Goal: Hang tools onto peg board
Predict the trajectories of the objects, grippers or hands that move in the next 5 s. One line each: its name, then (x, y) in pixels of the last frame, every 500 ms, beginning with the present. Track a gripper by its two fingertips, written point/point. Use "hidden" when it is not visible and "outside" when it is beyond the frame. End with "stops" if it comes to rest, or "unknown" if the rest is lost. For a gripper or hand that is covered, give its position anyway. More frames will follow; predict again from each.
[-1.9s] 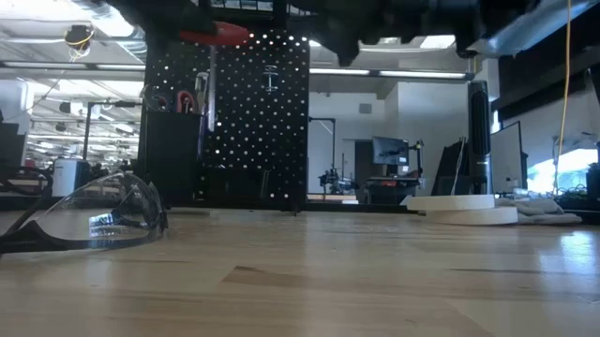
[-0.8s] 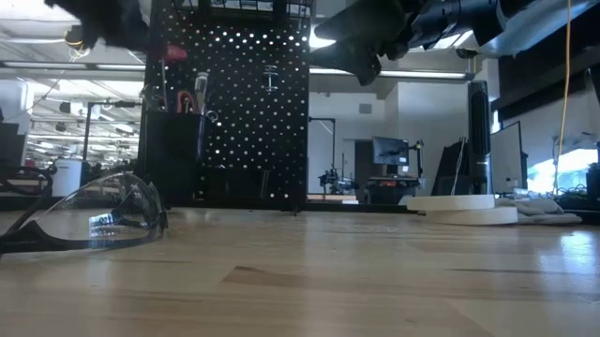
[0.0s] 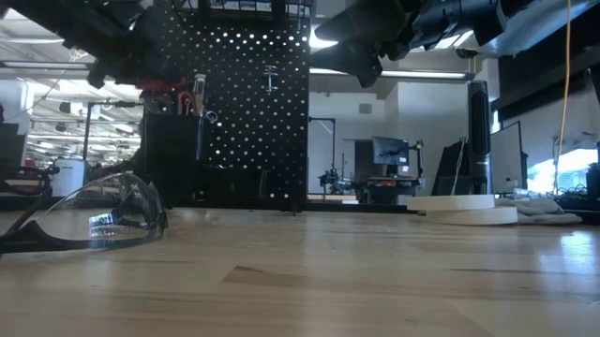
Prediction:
red T-handle hex key: (167, 112) (152, 124) (152, 124) (152, 124) (152, 124) (152, 124) (152, 124) (152, 124) hidden (152, 124) (152, 124)
clear safety glasses with black frame: (86, 213) (86, 213) (86, 213) (86, 213) (86, 213) (105, 214) (141, 216) (158, 212) (161, 208) (150, 214) (146, 214)
robot's left gripper: (173, 98)/(181, 94) (179, 74)/(189, 68) (180, 53)/(183, 44) (151, 87)/(137, 70) (70, 170)/(7, 157) (85, 254)/(22, 275) (149, 228)/(109, 252) (187, 220)/(156, 243) (152, 200)/(112, 219) (128, 212)/(103, 229) (140, 238)/(121, 252)
robot's right gripper: (317, 35)/(310, 61) (317, 36)/(311, 62) (320, 42)/(313, 67) (316, 53)/(310, 77) (314, 60)/(308, 83) (318, 114)/(309, 131) (246, 209)/(248, 212) (200, 238)/(210, 230) (204, 243)/(213, 234) stops

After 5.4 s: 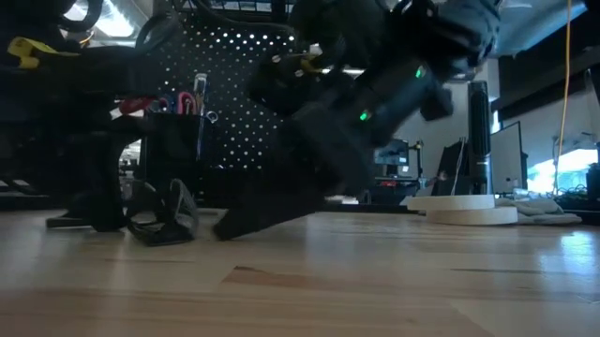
clear safety glasses with black frame: (142, 214) (145, 161) (138, 112) (146, 108) (154, 145) (186, 167) (215, 177) (210, 168) (211, 167) (209, 163) hidden
robot's left gripper: (123, 250)/(122, 251) (102, 175)/(102, 174) (135, 114)/(135, 113) (138, 105)/(137, 103) (147, 106)/(147, 98) (148, 62)/(145, 45) (176, 65)/(166, 56) (175, 184)/(152, 190) (189, 188)/(170, 200) (179, 215)/(158, 231) (178, 204)/(176, 206)
robot's right gripper: (217, 235)/(224, 227) (320, 98)/(300, 103) (265, 78)/(244, 57) (251, 106)/(244, 90) (252, 106)/(249, 100) (283, 130)/(282, 130) (279, 138)/(279, 141) (272, 124)/(273, 129) (272, 123)/(273, 127) (267, 119)/(268, 124) (264, 102)/(268, 122)

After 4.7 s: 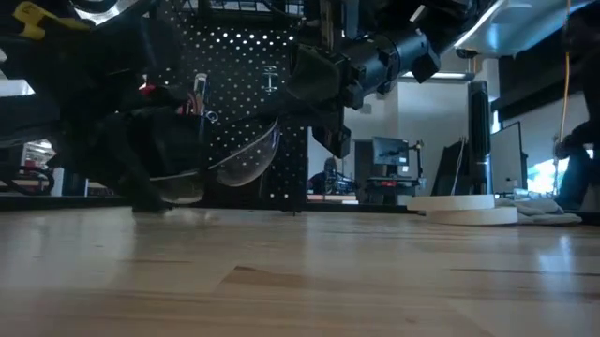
robot's left gripper: (183, 208)/(170, 219) (179, 169)/(178, 169) outside outside outside outside outside outside outside outside outside
robot's right gripper: (264, 114)/(265, 121) (291, 56)/(289, 90) (363, 39)/(357, 68) (356, 66)/(352, 85) (349, 64)/(347, 83) (349, 63)/(347, 82) (349, 65)/(346, 83) (349, 66)/(347, 84) (350, 67)/(348, 85) (366, 70)/(362, 87) (458, 153)/(449, 157)

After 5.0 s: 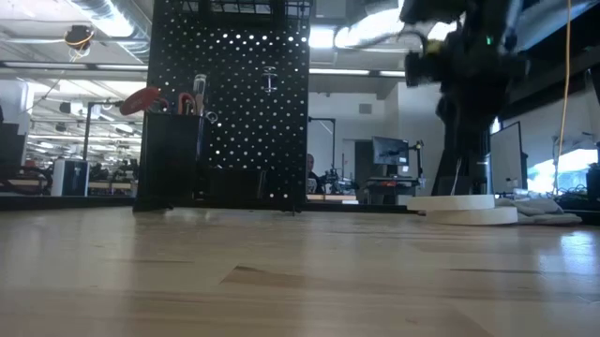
masking tape roll: (451, 202) (453, 202) (454, 192) (418, 156) (395, 138) (379, 122) (365, 102) (330, 101) (308, 79) (298, 31) (292, 2)
robot's left gripper: outside (136, 83)/(129, 66) (165, 107)/(156, 92) (195, 103)/(186, 90) (245, 91)/(236, 77) (257, 81)/(244, 51) (265, 40)/(248, 23) (275, 50)/(260, 50) (289, 81)/(276, 85) (276, 47)/(271, 44) outside
robot's right gripper: (458, 153)/(449, 157) (460, 207)/(457, 204) (456, 207)/(455, 206) (407, 160)/(405, 161) (389, 142)/(384, 145) (381, 119)/(375, 124) (382, 82)/(371, 92) (341, 83)/(330, 94) (327, 58)/(315, 71) (371, 37)/(350, 65) (391, 35)/(379, 53)

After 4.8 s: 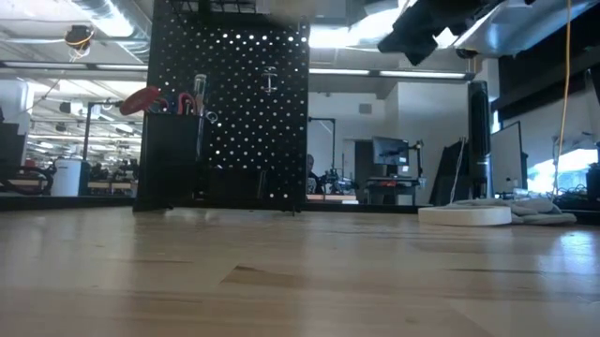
robot's right gripper: (396, 28)/(382, 48) (378, 44)/(367, 61) (375, 39)/(365, 57) (375, 39)/(365, 57) (375, 39)/(365, 57) (375, 39)/(365, 57) (376, 40)/(365, 58) (375, 39)/(365, 57) (375, 39)/(365, 57) (394, 35)/(382, 54) (477, 132)/(467, 140)

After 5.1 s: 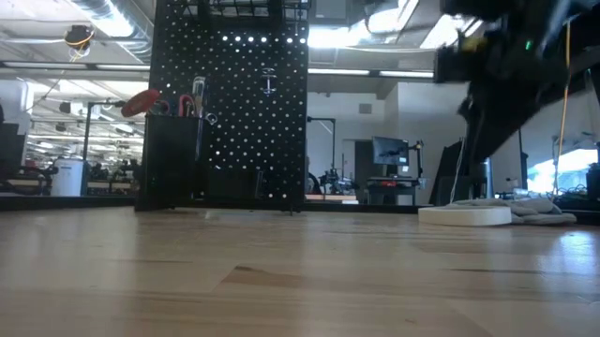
masking tape roll: (465, 216) (447, 194) (430, 173) (409, 135) (386, 86) (371, 70) (323, 13) hidden hidden hidden hidden
robot's left gripper: outside outside (173, 25)/outside (301, 39)/(291, 23) (329, 66)/(316, 67) (346, 57)/(338, 57) (302, 1)/outside outside outside outside outside
robot's right gripper: (475, 156)/(467, 159) (475, 225)/(470, 222) (456, 212)/(451, 213) (445, 86)/(432, 100) (408, 34)/(394, 53) (402, 10)/(386, 31) outside/(423, 27) (405, 15)/(385, 49) (393, 26)/(377, 55) (390, 25)/(376, 55) (388, 30)/(376, 58)

